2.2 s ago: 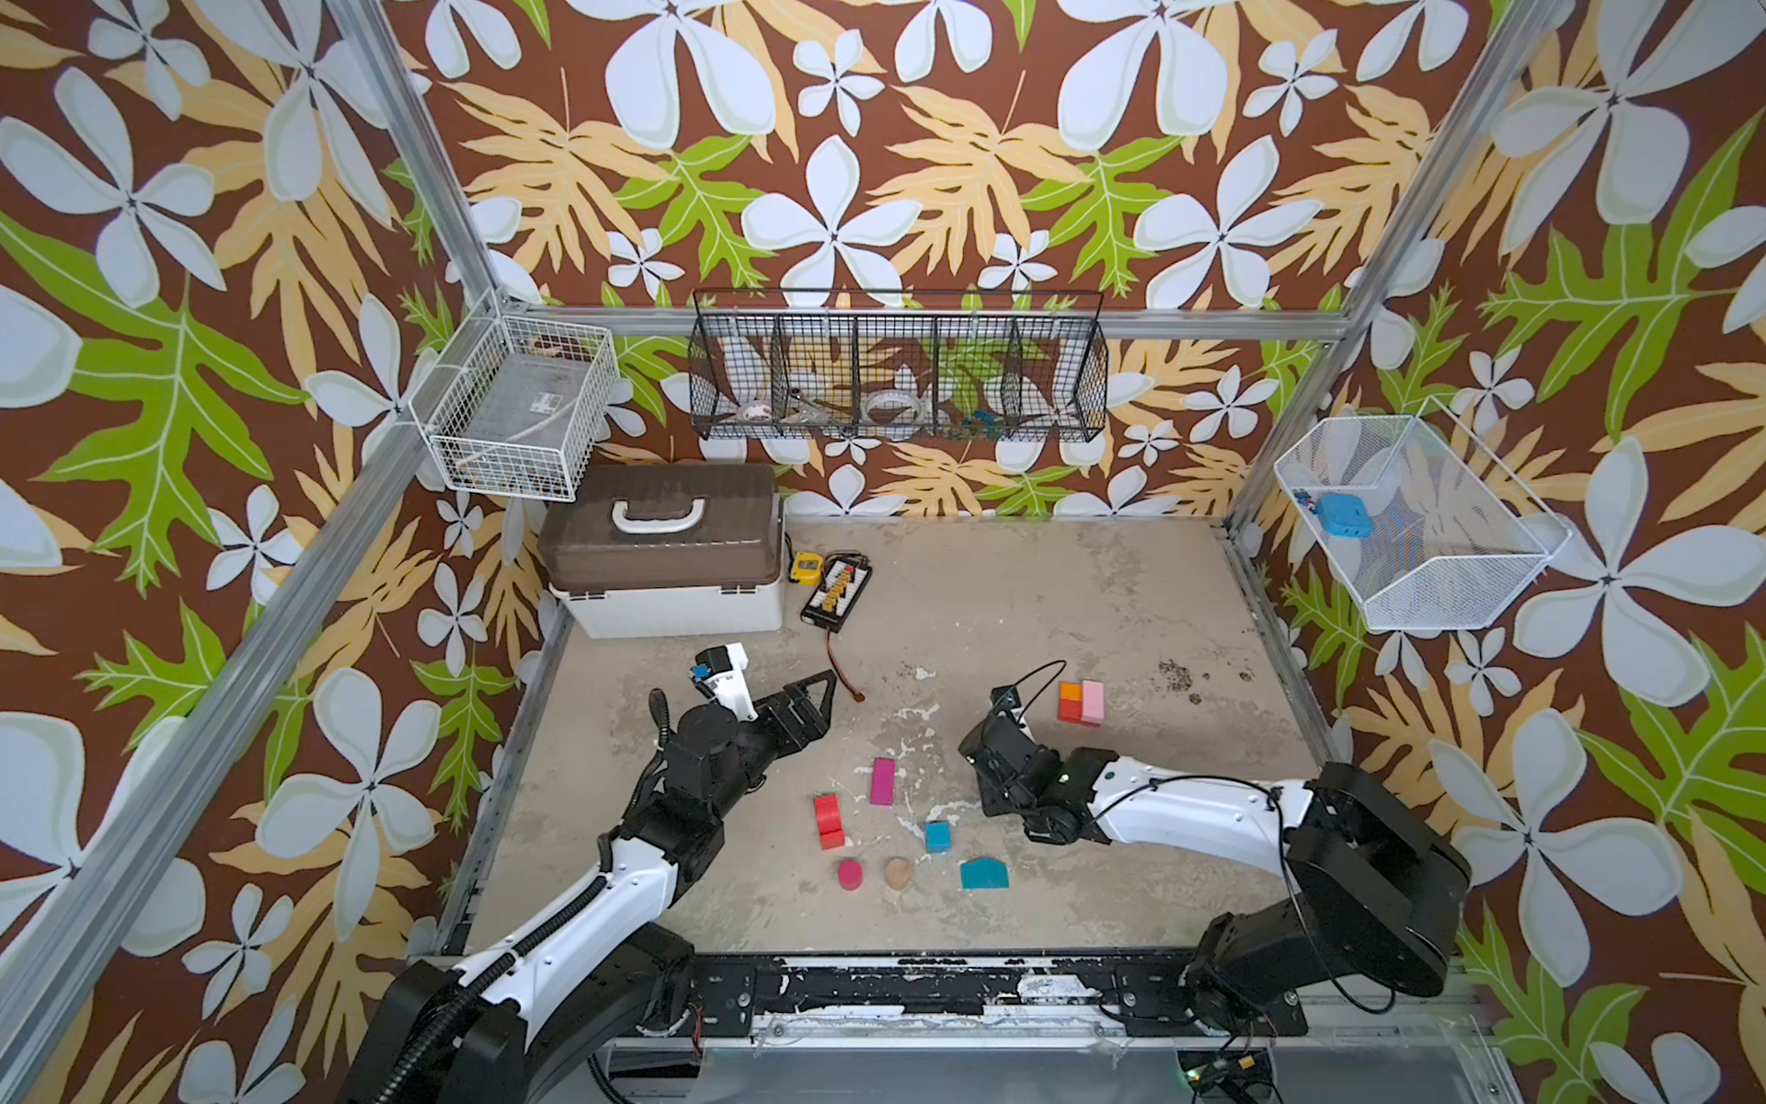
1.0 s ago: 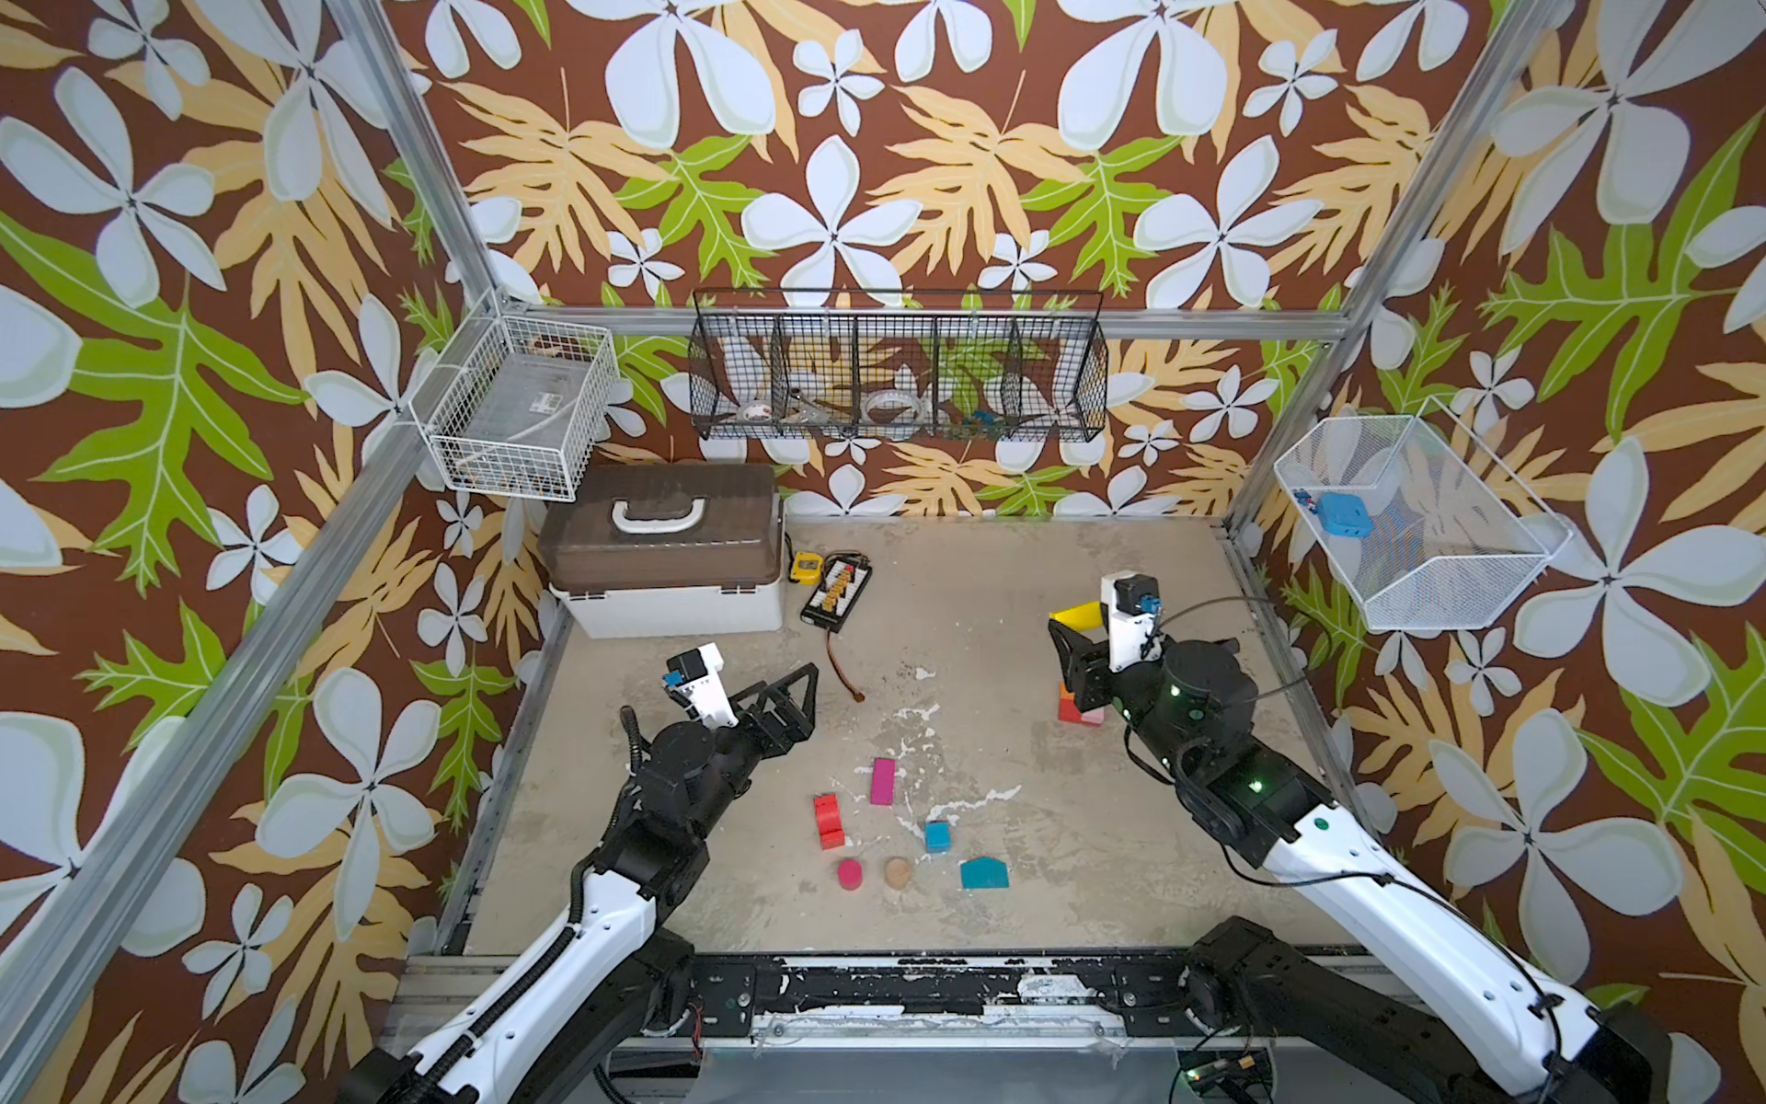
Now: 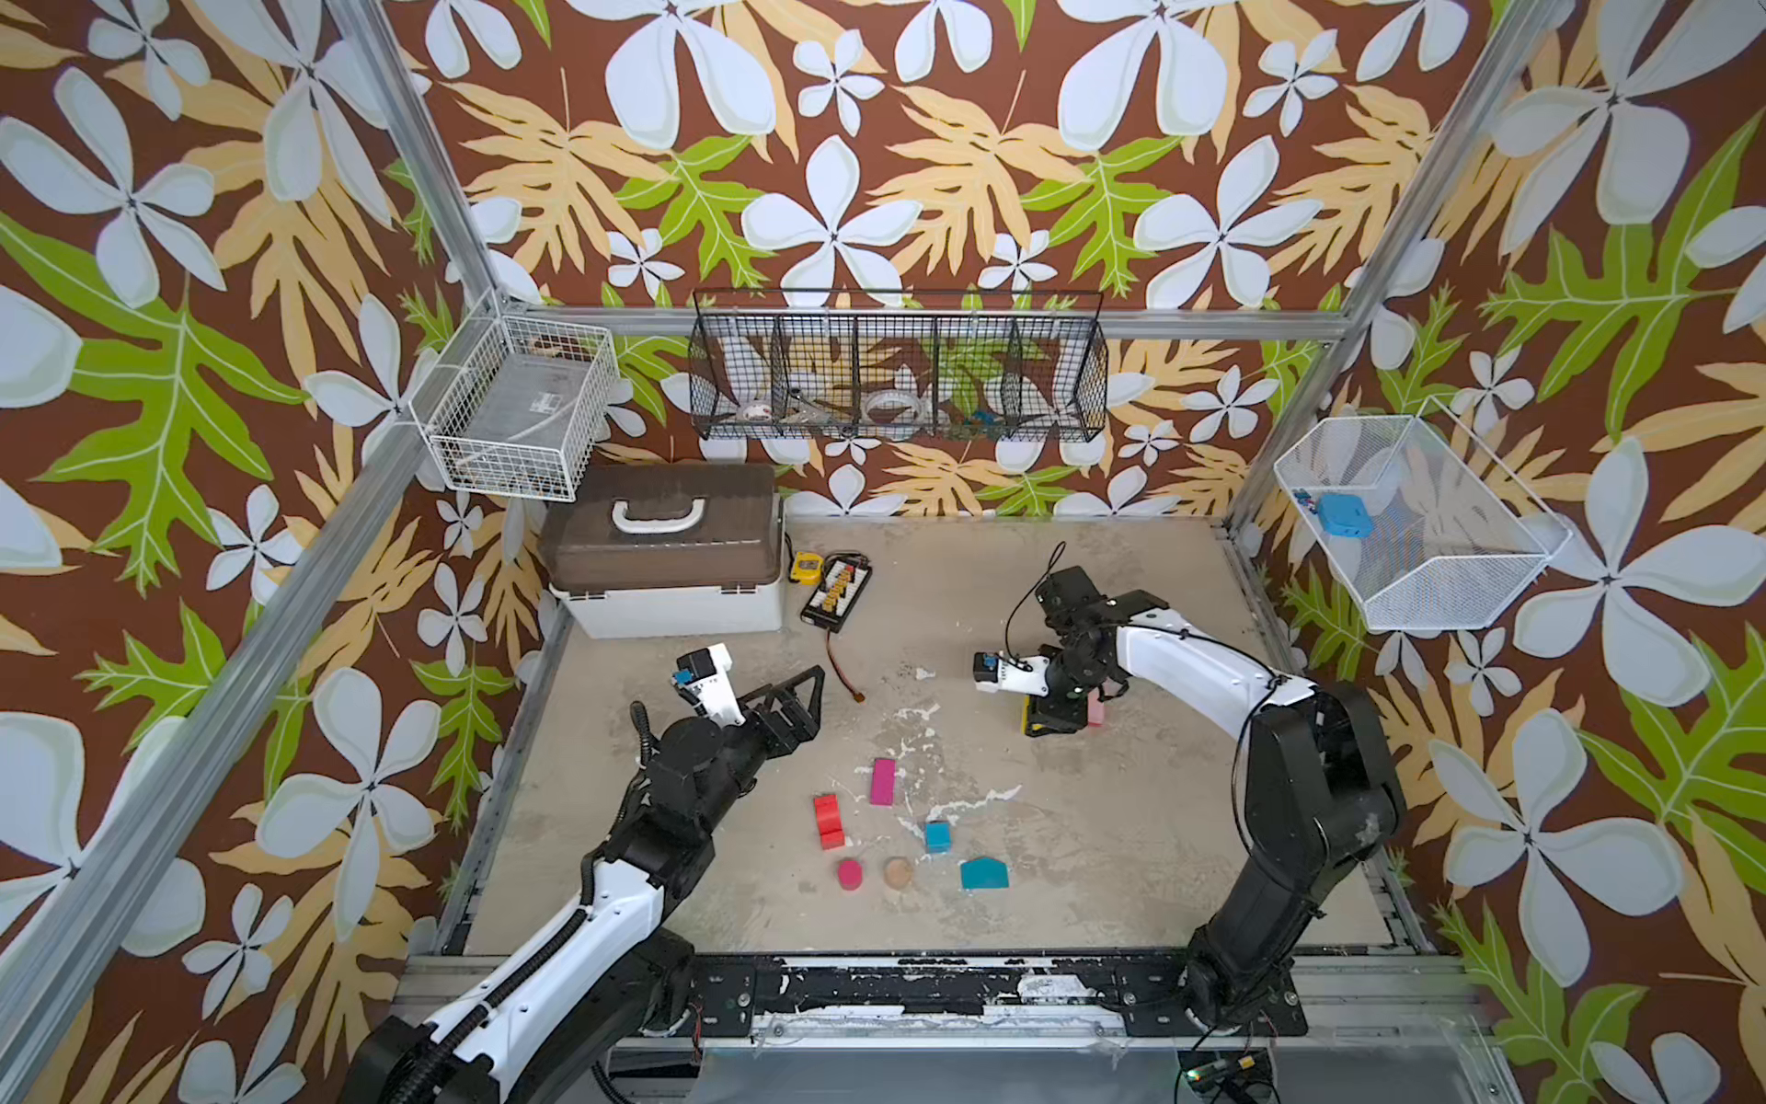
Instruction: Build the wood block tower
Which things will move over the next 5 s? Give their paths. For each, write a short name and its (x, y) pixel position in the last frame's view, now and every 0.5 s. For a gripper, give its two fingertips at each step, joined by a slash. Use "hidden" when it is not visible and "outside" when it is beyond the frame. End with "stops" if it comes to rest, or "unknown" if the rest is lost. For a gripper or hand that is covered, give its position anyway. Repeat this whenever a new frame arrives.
yellow block: (1035, 712) (1057, 697) stops
robot's right gripper: (1029, 731)/(1031, 701) (1055, 704)/(1056, 672) (1053, 708)/(1053, 678) (1057, 714)/(1058, 684) (1060, 712)/(1062, 683) (1062, 712)/(1064, 683) (1065, 710)/(1067, 680) (1066, 711)/(1068, 677) (1065, 713)/(1069, 676) (1055, 679)/(1068, 618) (1005, 587)/(1062, 555)

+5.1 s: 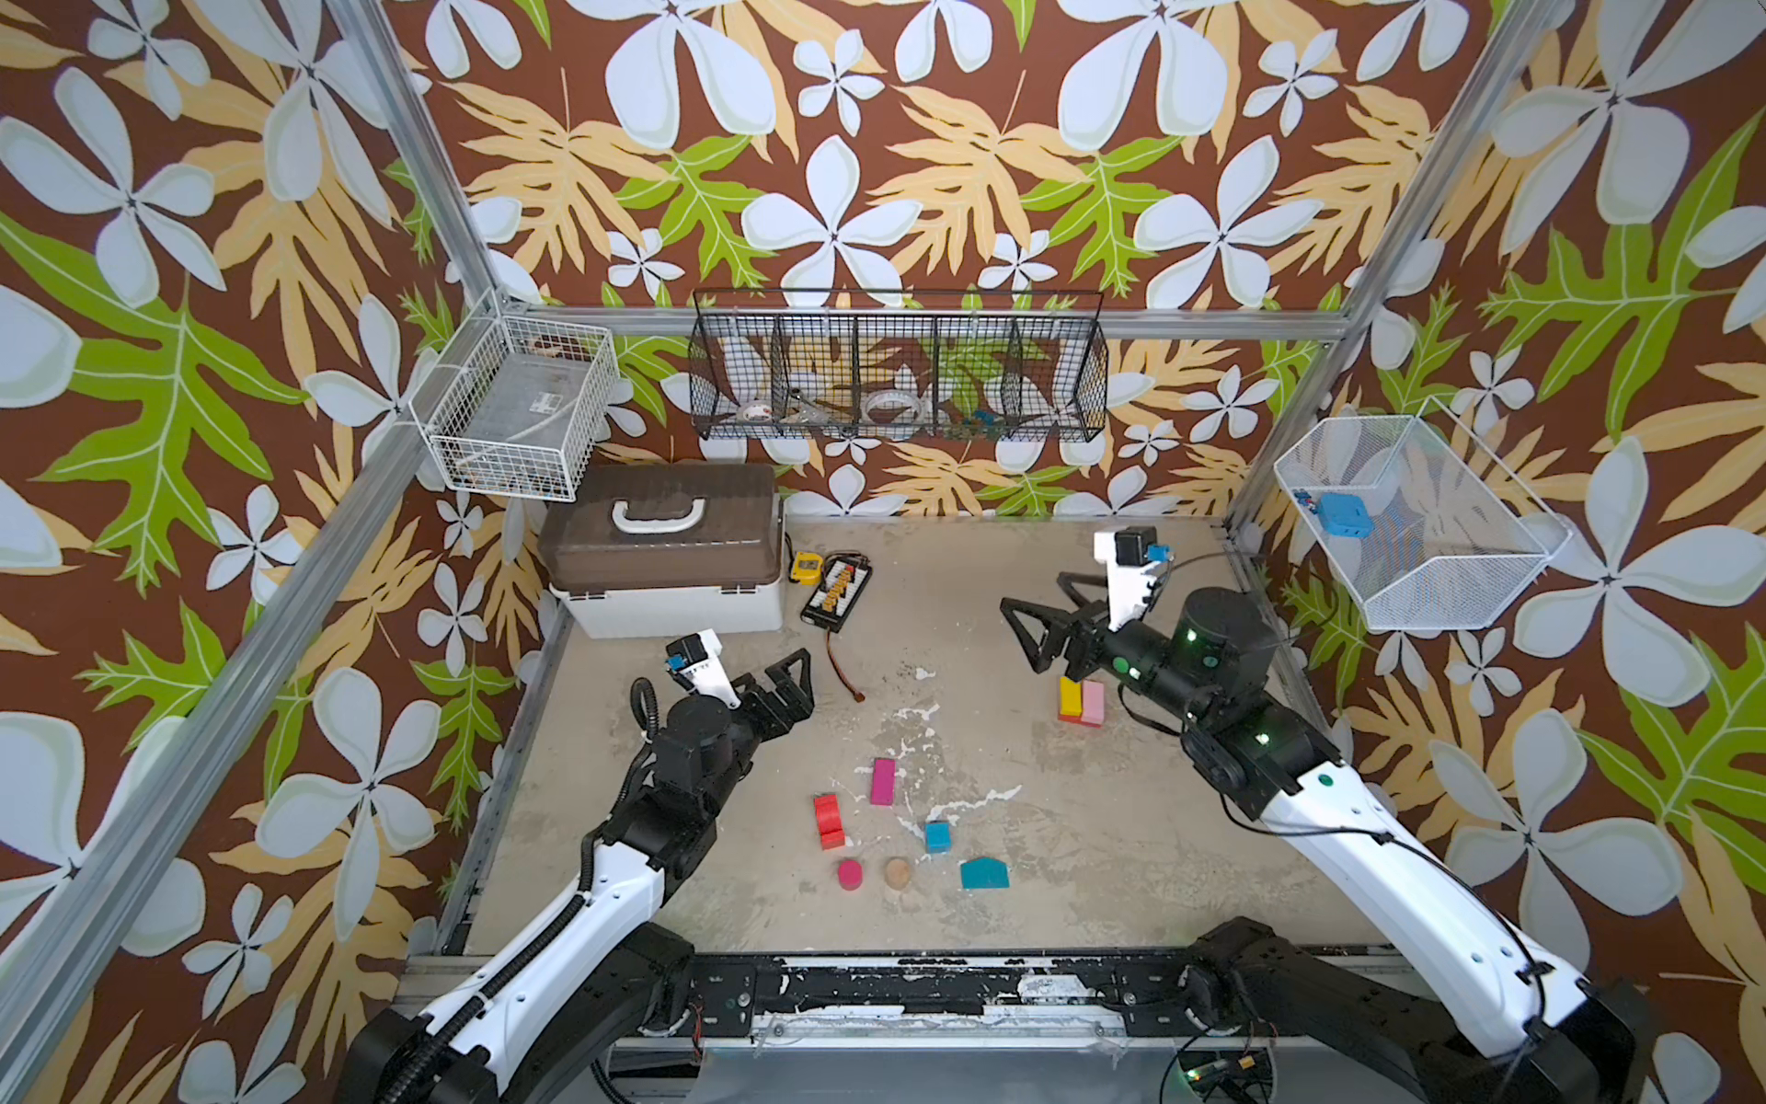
robot's left gripper: (754, 676)/(807, 654) (781, 675)/(833, 651) (792, 682)/(843, 660) (810, 684)/(861, 665) (862, 686)/(910, 668) (966, 651)/(1005, 647) (1020, 669)/(1045, 670) (1031, 677)/(1053, 678) (1038, 674)/(1060, 676) stops
robot's right gripper: (1002, 603)/(1055, 579) (1003, 660)/(1041, 650) (1025, 677)/(1056, 663) (1080, 687)/(1101, 676) (1083, 649)/(1144, 668) (1184, 692)/(1213, 713) (1143, 693)/(1153, 700) (1116, 683)/(1125, 688) stops

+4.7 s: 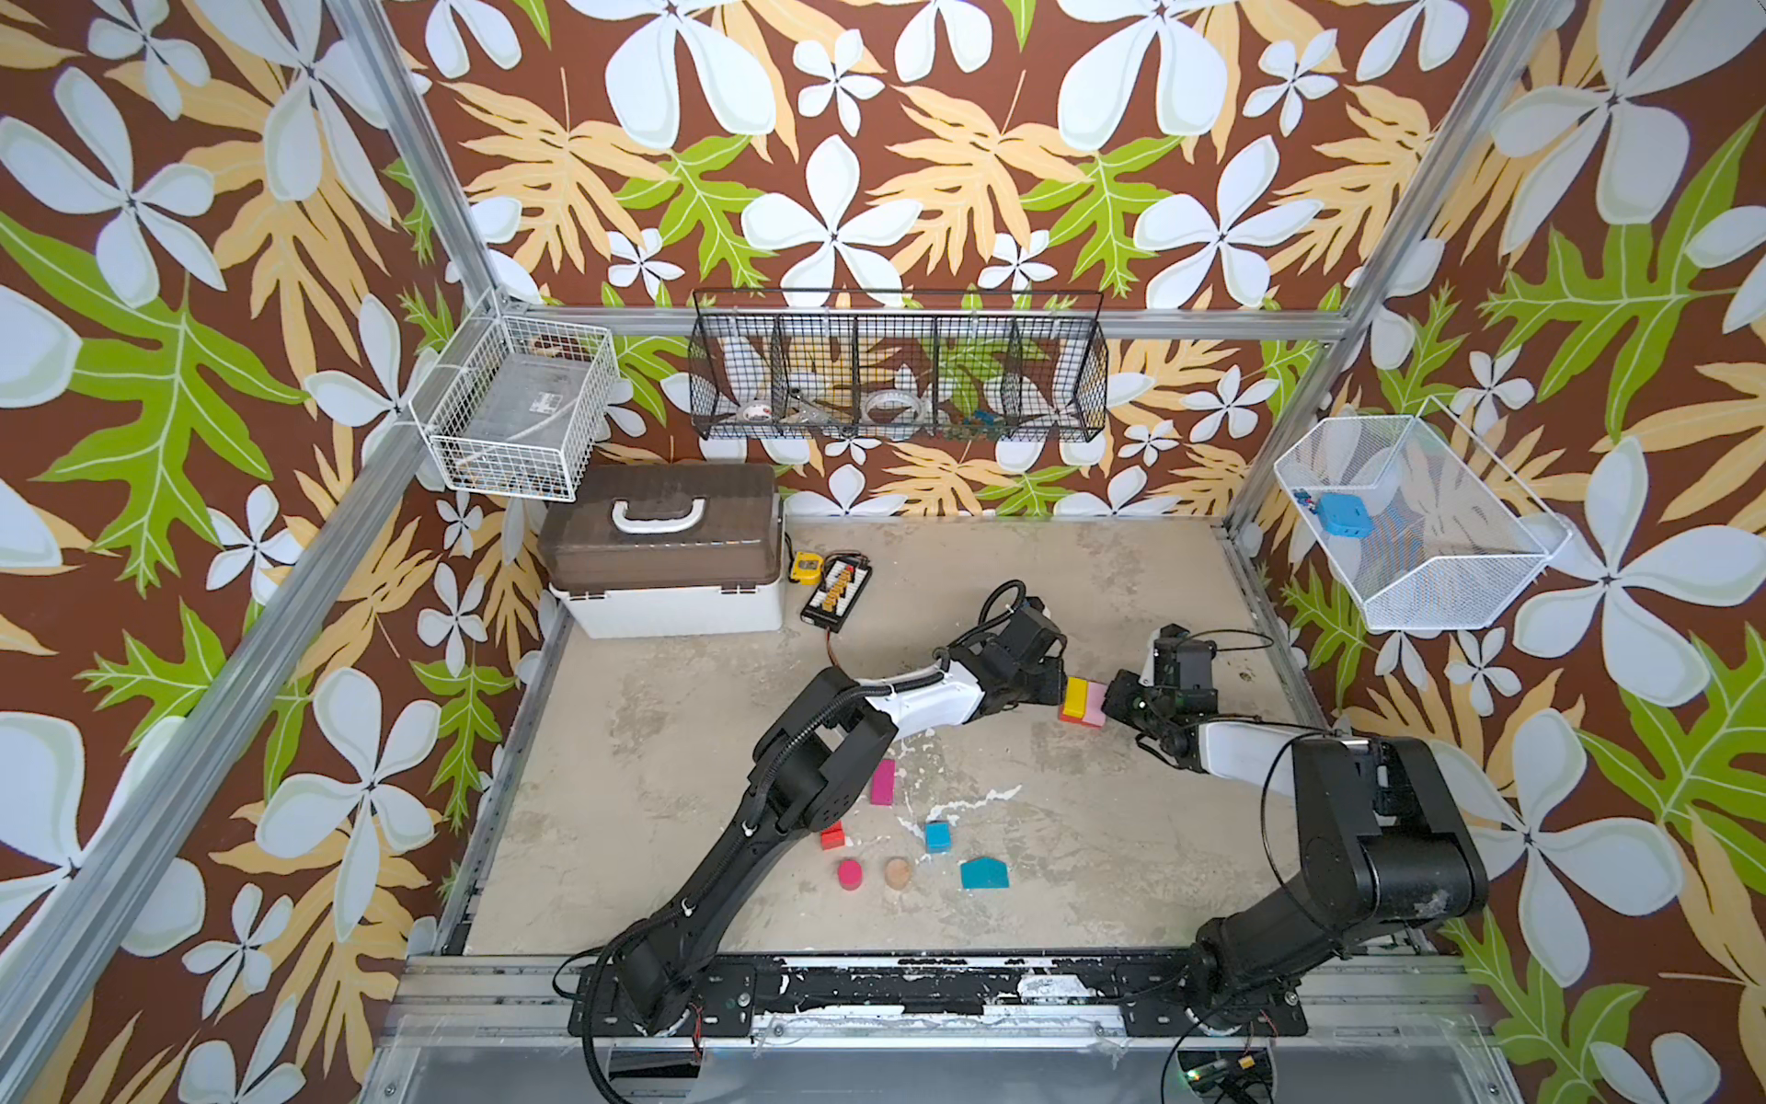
robot's left gripper: (1049, 680)/(1071, 682) (1040, 682)/(1063, 684) (1038, 682)/(1060, 683) (1014, 675)/(1036, 677) (912, 681)/(944, 686) (906, 670)/(941, 675) (907, 670)/(943, 675) (881, 680)/(916, 684) (779, 729)/(845, 720) (734, 703)/(795, 676) (732, 692)/(799, 668)
robot's right gripper: (1109, 689)/(1118, 693) (1106, 688)/(1116, 693) (1112, 692)/(1125, 697) (1133, 718)/(1143, 724) (1121, 730)/(1133, 736) (1099, 723)/(1110, 727) (1092, 720)/(1103, 725) (1084, 715)/(1106, 722) (1000, 736)/(1034, 731) (937, 771)/(986, 754) (881, 748)/(943, 729)

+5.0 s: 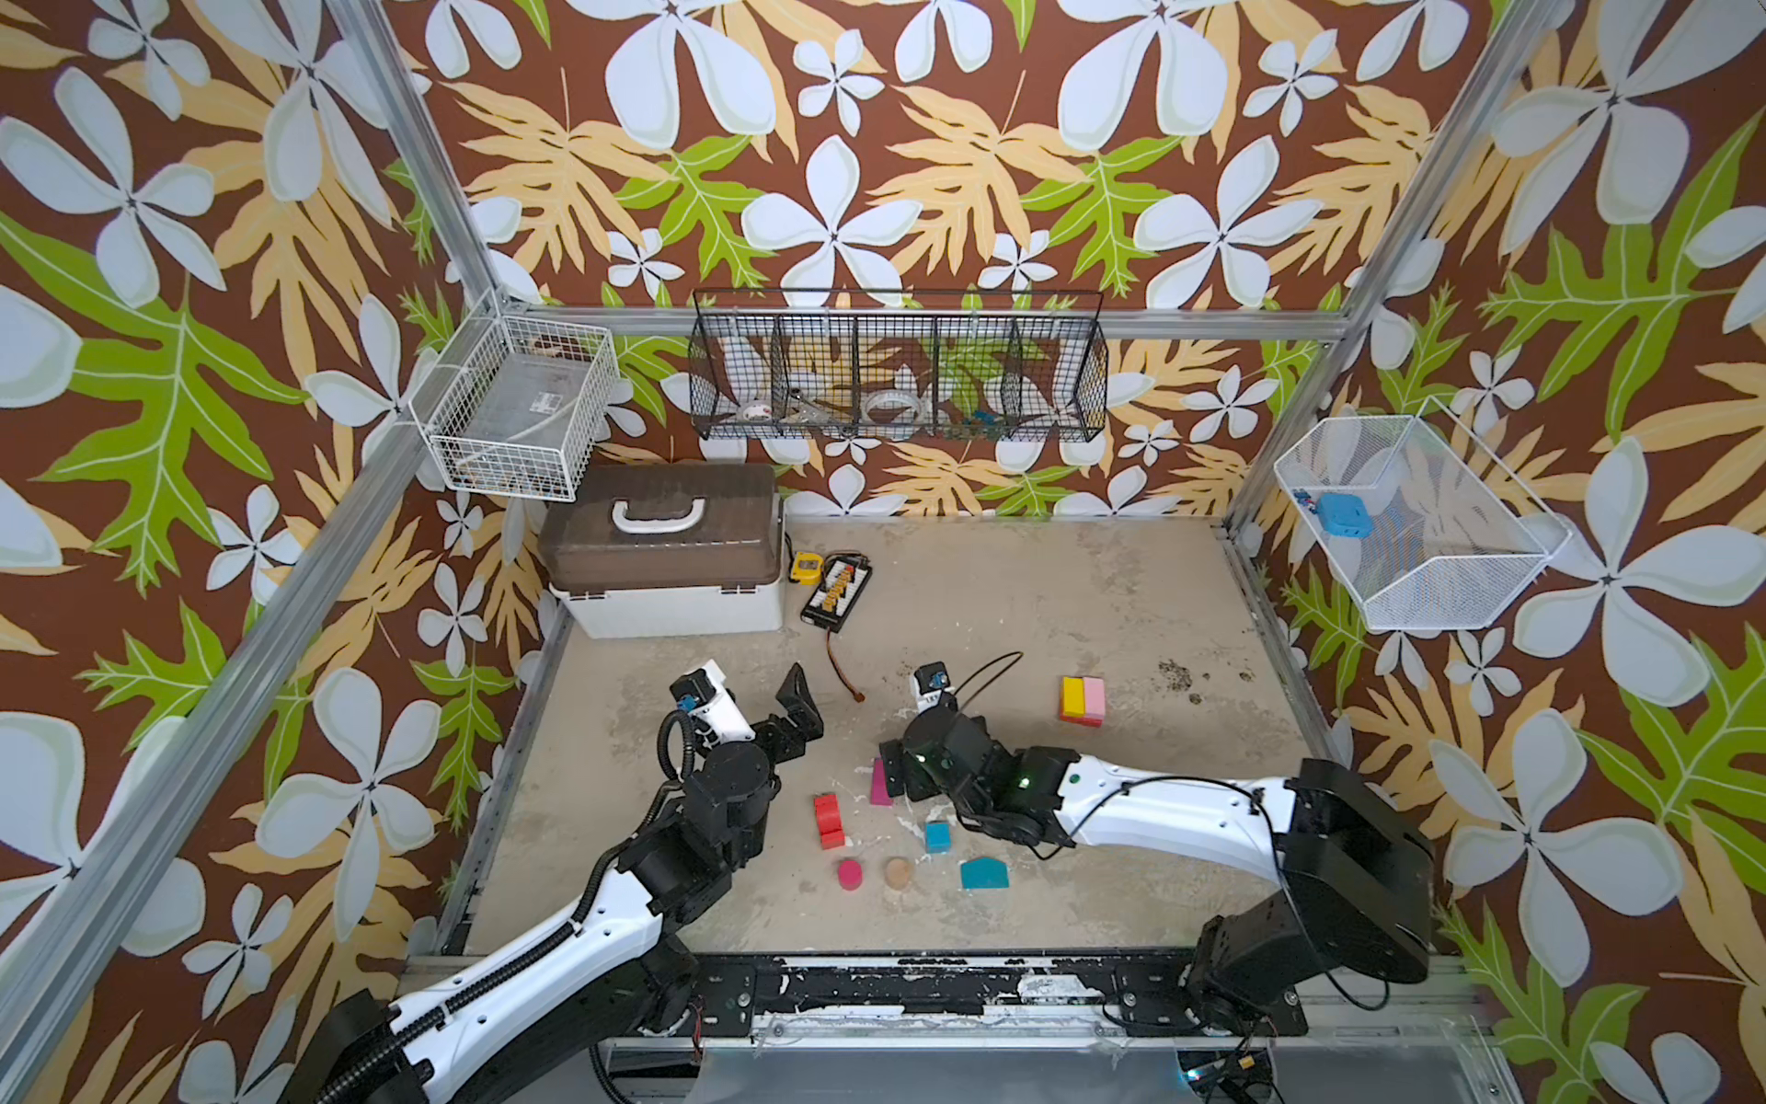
magenta rectangular block: (883, 781) (883, 781) hidden hidden hidden hidden hidden (916, 765) stops
robot's left gripper: (732, 692)/(799, 668) (718, 692)/(782, 664) (705, 693)/(771, 662) (697, 695)/(762, 664) (701, 694)/(767, 664) (701, 694)/(767, 664) (685, 700)/(746, 663) stops
robot's right gripper: (881, 748)/(943, 729) (851, 757)/(899, 738) (868, 789)/(909, 768) (884, 782)/(918, 767) (915, 788)/(950, 774) (929, 779)/(968, 766) (871, 810)/(923, 783) (814, 844)/(864, 808) (813, 862)/(859, 825) (830, 848)/(873, 817) (849, 821)/(892, 797)

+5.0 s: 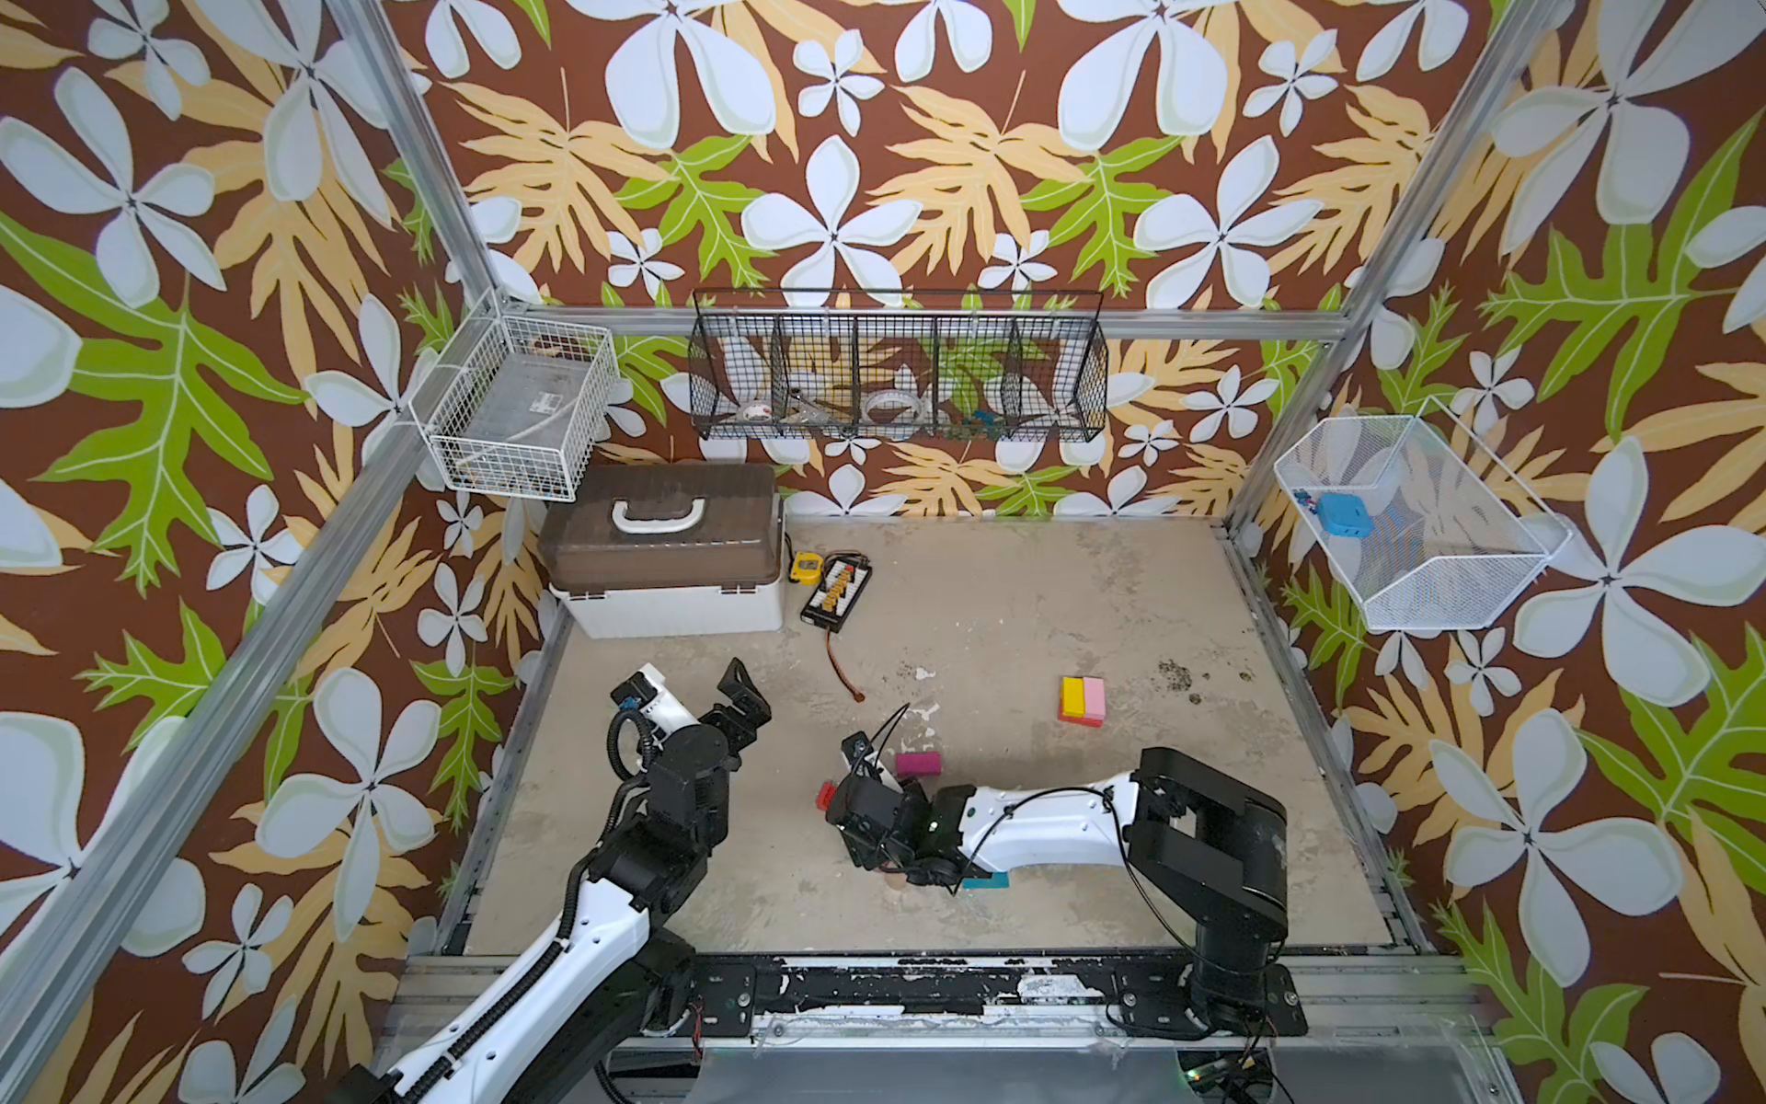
red arch block: (839, 806) (844, 798) (847, 798) (847, 798) (849, 796) (890, 742) (1072, 698) (1098, 698) stops
robot's right gripper: (849, 821)/(892, 797) (856, 801)/(886, 787) (846, 782)/(868, 772) (853, 777)/(865, 772) (857, 775)/(862, 773) (904, 723)/(909, 722) (1090, 694)/(1094, 695) (1113, 697)/(1117, 698) (1102, 689)/(1107, 690) stops

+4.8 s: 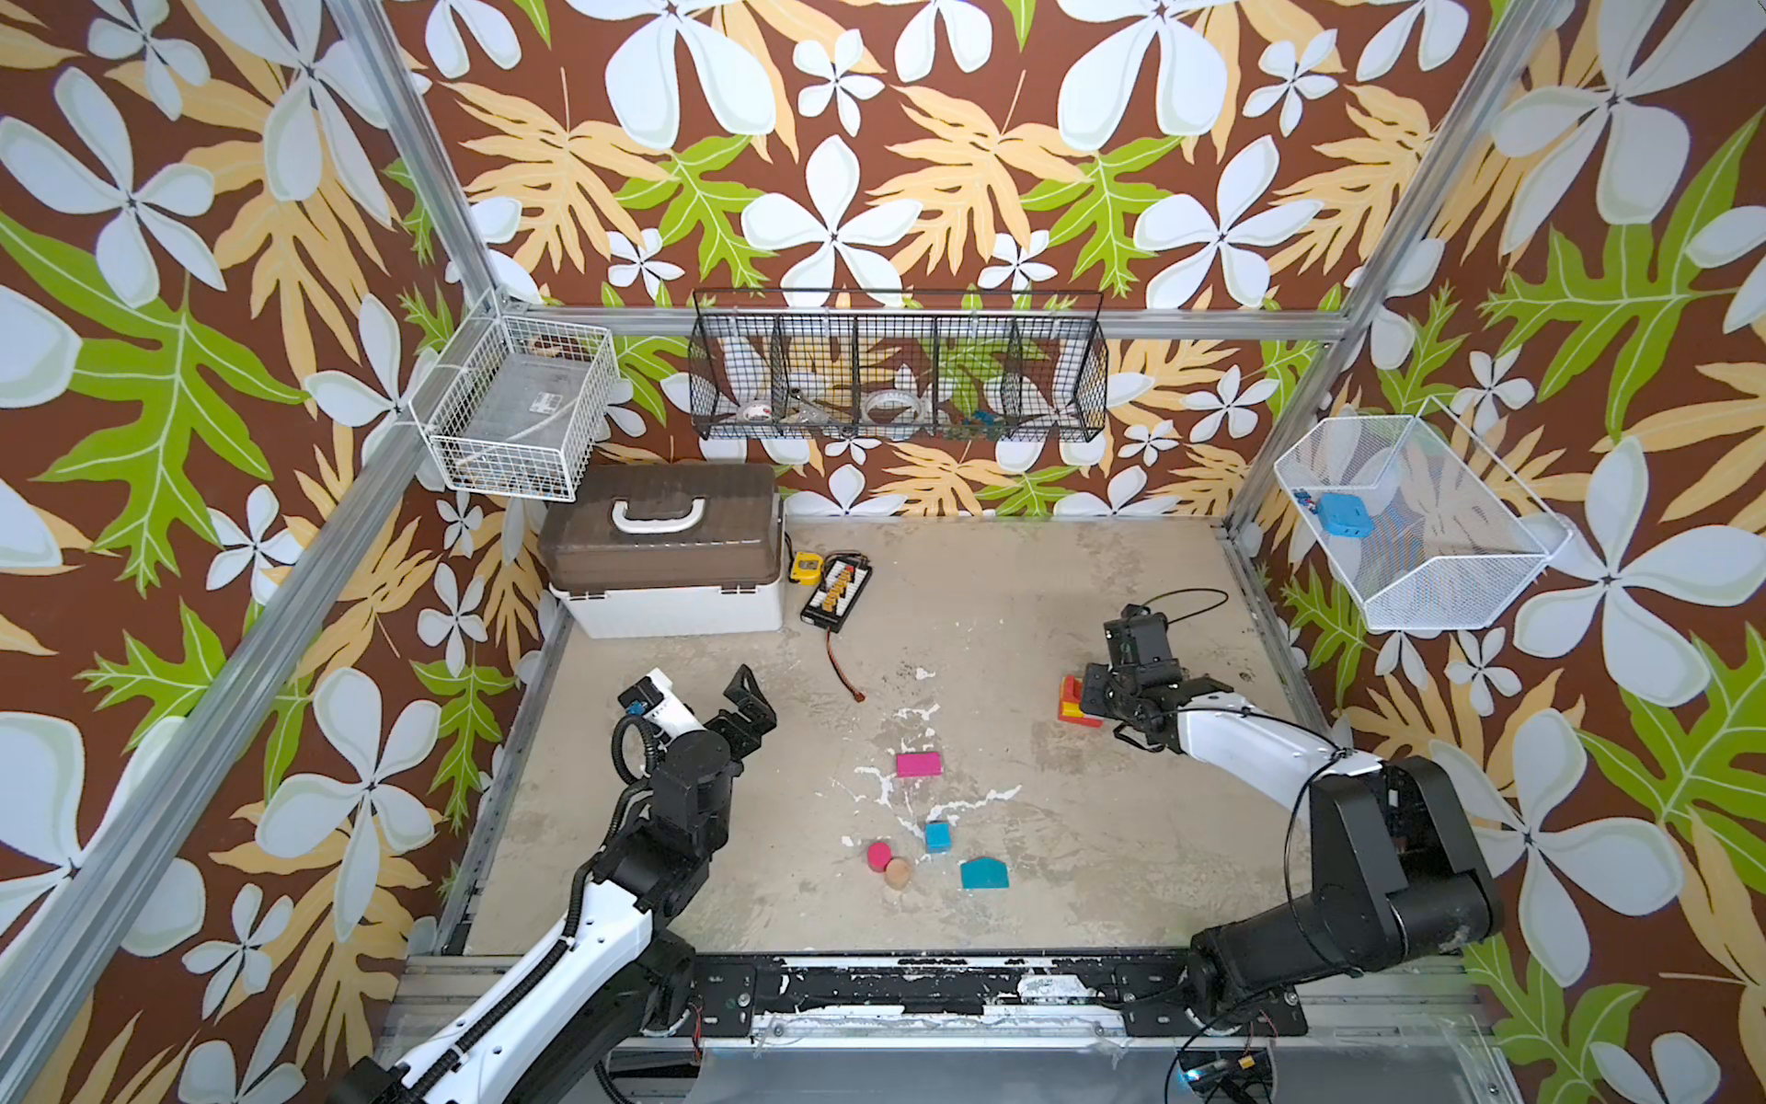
robot's left gripper: (689, 707)/(747, 670) (689, 706)/(747, 669) (689, 707)/(747, 670) (680, 705)/(738, 667) (684, 584)/(744, 548) (662, 496)/(737, 451) (673, 609)/(745, 572) (683, 691)/(747, 657) (672, 676)/(737, 642) stops
robot's right gripper: (1102, 687)/(1106, 688) (1100, 685)/(1113, 687) (1099, 669)/(1142, 681) (1012, 663)/(1074, 662) (972, 699)/(1034, 688) (948, 753)/(1012, 740) (898, 771)/(964, 754) (891, 773)/(940, 760) (899, 765)/(931, 758) (917, 745)/(953, 737) (1060, 688)/(1098, 695)

